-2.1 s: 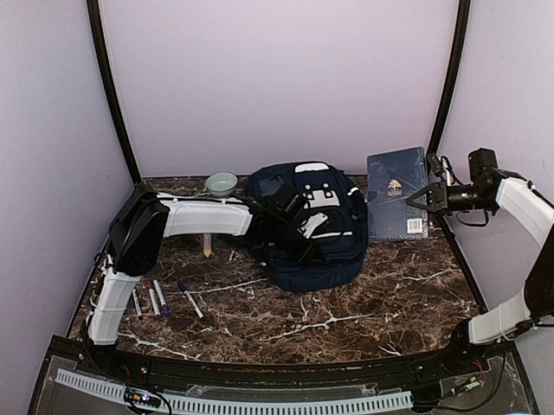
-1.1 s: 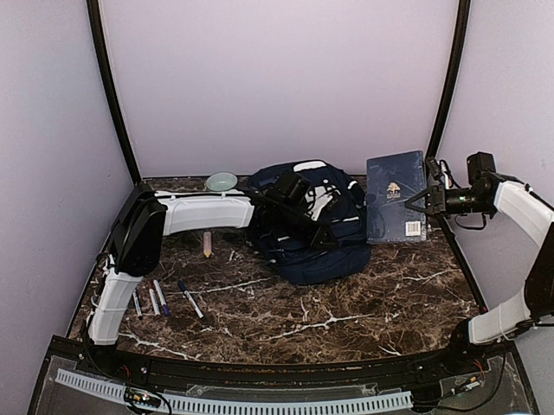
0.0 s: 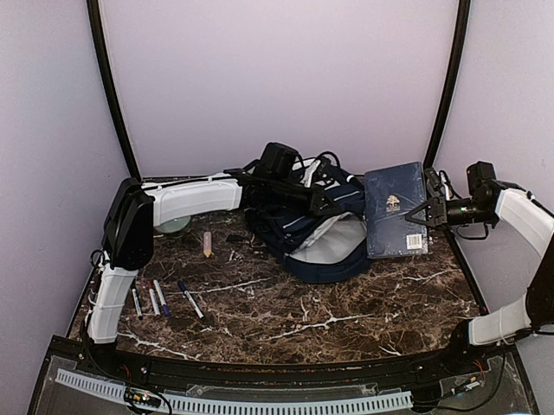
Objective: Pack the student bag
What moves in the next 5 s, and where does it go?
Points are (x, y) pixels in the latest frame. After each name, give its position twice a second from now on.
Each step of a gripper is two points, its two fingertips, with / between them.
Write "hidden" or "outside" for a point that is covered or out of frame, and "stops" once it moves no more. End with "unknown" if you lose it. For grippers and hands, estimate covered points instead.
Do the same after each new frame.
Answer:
navy backpack: (307, 220) (304, 214) (302, 211) (304, 215) (307, 220) (310, 222) (319, 228) (319, 232) stops
dark blue notebook: (396, 211) (375, 231) (352, 250) (326, 250) (314, 238) (313, 231) (323, 240) (321, 245) (320, 246) (320, 246) (318, 242)
robot's left gripper: (337, 209)/(338, 209) (335, 176)/(335, 176) (335, 183)/(336, 183) (322, 190)/(323, 190) (318, 192)/(320, 193) stops
robot's right gripper: (407, 216)/(409, 218) (389, 235)/(391, 237) (362, 249)/(363, 252) (335, 249)/(335, 252) (321, 232)/(322, 236) (322, 225)/(330, 234) (338, 245)/(350, 246) (351, 260)/(356, 258) (348, 272)/(357, 257) (337, 280)/(347, 255) (334, 273)/(343, 251)

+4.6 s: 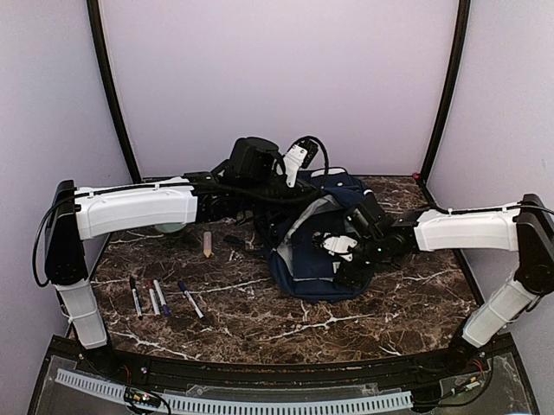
dark blue notebook: (319, 246) (317, 240) (314, 231) (312, 223) (310, 216) (310, 217) (310, 218) hidden hidden hidden hidden
robot's left gripper: (316, 192)/(317, 192) (318, 192)/(319, 193) (320, 194)/(321, 194) (321, 192)/(322, 193) (321, 193)/(322, 193) (319, 195)/(320, 195) (318, 197)/(320, 198) (324, 243)/(331, 249) (274, 213)/(289, 223) (253, 252)/(263, 256) (290, 273)/(298, 278)
robot's right gripper: (335, 281)/(344, 256) (331, 267)/(341, 246) (324, 244)/(335, 226) (320, 233)/(331, 217) (319, 232)/(330, 216) (326, 248)/(335, 228) (357, 280)/(362, 259) (393, 247)/(404, 238) (388, 233)/(402, 227) (374, 231)/(388, 225) (363, 216)/(377, 211)

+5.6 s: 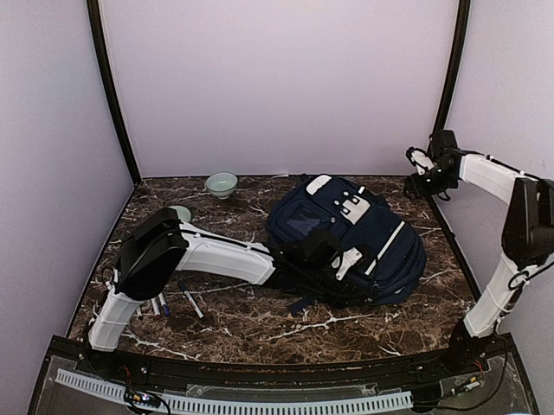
navy backpack: (347, 240) (347, 240) (346, 240) (337, 235) (319, 231) (313, 229) (315, 227) stops
robot's left gripper: (353, 290)/(361, 300) (337, 276)/(341, 294) (342, 287)/(343, 306) (343, 284)/(344, 292) (341, 285)/(341, 286) (347, 279)/(348, 280) (353, 267)/(354, 268) (360, 258)/(362, 259) (361, 257)/(362, 258) stops
robot's right gripper: (403, 194)/(421, 189) (402, 229)/(419, 223) (397, 244)/(412, 238) (382, 236)/(396, 229) (356, 221)/(369, 214) (379, 198)/(396, 188) (383, 258)/(394, 247) (379, 257)/(389, 248) (377, 253)/(384, 248) (381, 253)/(386, 249) (390, 247)/(391, 246)

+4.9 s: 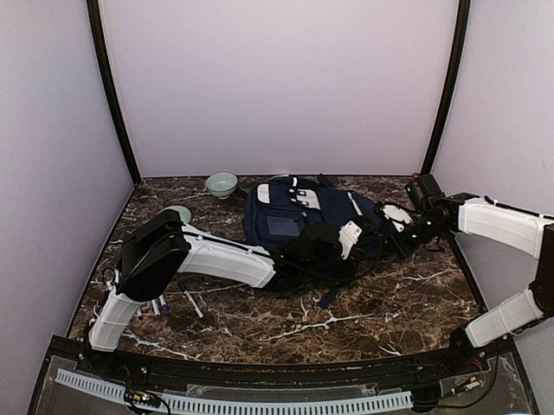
navy backpack: (316, 222) (318, 225) (311, 232) (307, 236) (303, 240) (301, 241) (300, 241) (299, 242) (299, 244) (296, 243) (295, 243)
robot's left gripper: (363, 254)/(364, 255) (358, 260)/(359, 261) (336, 278)/(337, 279) (309, 272)/(312, 275) (284, 250)/(294, 263) (318, 275)/(323, 291) (328, 286)/(332, 297) (327, 291)/(328, 293) (306, 290)/(307, 292) (269, 272)/(275, 289) (304, 273)/(310, 292)
robot's right gripper: (389, 247)/(390, 247) (397, 247)/(398, 247) (396, 258)/(396, 257) (393, 265)/(394, 265) (353, 292)/(353, 291) (347, 294)/(347, 293) (348, 292)/(348, 292) (372, 281)/(373, 281) (379, 278)/(379, 277) (342, 292)/(342, 291) (341, 292)/(341, 292)

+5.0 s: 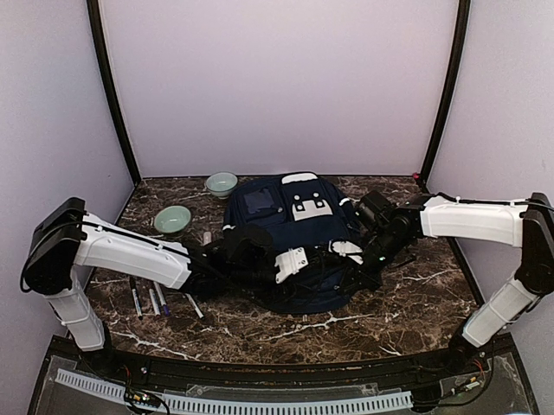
navy backpack: (295, 243) (295, 244) (295, 246) (296, 251) (296, 251) (296, 251) (296, 251) (297, 251) (297, 251) (299, 250) (319, 246)
robot's left gripper: (302, 272)/(308, 291) (317, 287)/(319, 295) (318, 295)/(318, 296) (303, 304)/(303, 306) (302, 305)/(302, 307) (301, 306)/(301, 308) (299, 302)/(301, 314) (280, 258)/(291, 276) (211, 235)/(231, 241) (224, 243)/(236, 244) (261, 227)/(272, 229)
robot's right gripper: (341, 292)/(341, 292) (341, 293)/(341, 292) (364, 282)/(364, 281) (372, 273)/(373, 273) (371, 256)/(371, 256) (367, 251)/(368, 251) (368, 249)/(373, 245) (372, 217)/(380, 207) (328, 243)/(334, 228) (320, 247)/(327, 234) (332, 244)/(340, 229)

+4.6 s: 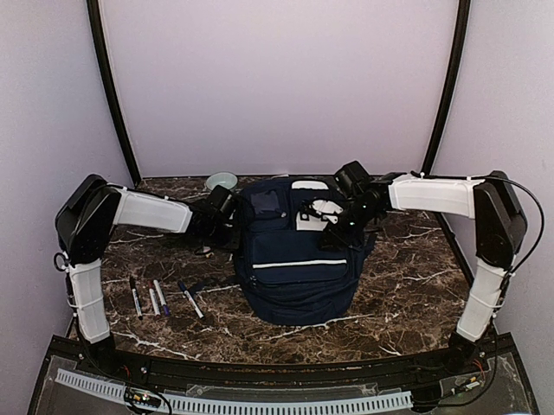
navy backpack: (299, 250) (325, 245) stops
pink and yellow highlighter: (208, 245) (208, 245) (208, 245) (208, 245) (208, 245) (208, 245) (208, 245) (208, 244) (210, 245) (213, 274) (234, 306)
robot's left gripper: (230, 243)/(242, 244) (264, 226)/(275, 227) (245, 204)/(263, 207) (227, 231)/(245, 235) (221, 231)/(239, 234) (204, 239)/(224, 240) (196, 244)/(215, 243) (198, 245)/(215, 244) (208, 245)/(218, 245) (207, 272)/(216, 273) (236, 307)/(243, 311)
robot's right gripper: (320, 248)/(328, 234) (335, 237)/(345, 220) (333, 234)/(343, 212) (324, 282)/(328, 259) (325, 268)/(326, 263) (326, 247)/(326, 246) stops

